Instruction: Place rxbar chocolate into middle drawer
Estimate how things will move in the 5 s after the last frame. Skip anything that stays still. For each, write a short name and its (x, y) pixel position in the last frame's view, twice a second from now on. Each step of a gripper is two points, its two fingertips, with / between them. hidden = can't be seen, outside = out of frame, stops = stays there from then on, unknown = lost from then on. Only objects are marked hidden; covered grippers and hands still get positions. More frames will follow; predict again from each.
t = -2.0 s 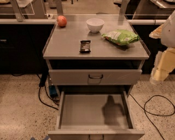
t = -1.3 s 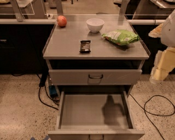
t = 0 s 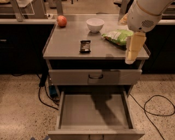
robot gripper with yellow fingers: (129, 62)/(119, 24) (128, 62)/(118, 23) (121, 57)/(110, 21) (113, 53)/(101, 20) (106, 53)/(93, 24) (105, 52)/(91, 24) (101, 49)/(86, 23) (95, 46)/(81, 21) (94, 46)/(79, 21) (92, 47)/(77, 23) (89, 49)/(73, 26)

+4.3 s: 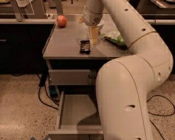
robot gripper with yellow fingers: (94, 46)/(78, 22) (90, 48)/(74, 25) (86, 51)/(71, 28) (83, 52)/(69, 31) (83, 53)/(72, 31) (82, 53)/(74, 32) (80, 55)/(82, 36) (80, 54)/(82, 36) (80, 54)/(82, 36) (81, 54)/(85, 35) (83, 52)/(88, 33)

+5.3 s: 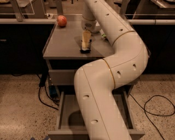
robot gripper with yellow fingers: (85, 49)/(91, 31) (84, 51)/(91, 32) (83, 52)/(92, 33) (82, 55)/(93, 35) (82, 54)/(93, 35) stops

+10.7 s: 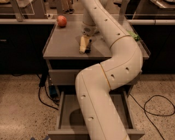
robot gripper with yellow fingers: (82, 52)/(93, 34) (81, 51)/(91, 33) (80, 49)/(89, 32) (79, 48)/(88, 32) (81, 51)/(91, 35) (83, 54)/(93, 37) (83, 54)/(93, 37) stops

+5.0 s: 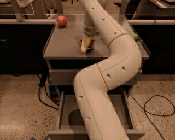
robot gripper with yellow fingers: (83, 52)/(93, 38) (83, 52)/(93, 38) (83, 52)/(93, 38) (83, 52)/(93, 38) (83, 52)/(93, 38) (83, 52)/(93, 38) (83, 52)/(93, 38) (83, 53)/(93, 38) (83, 54)/(92, 38) (78, 44)/(86, 30) (74, 33)/(79, 23)

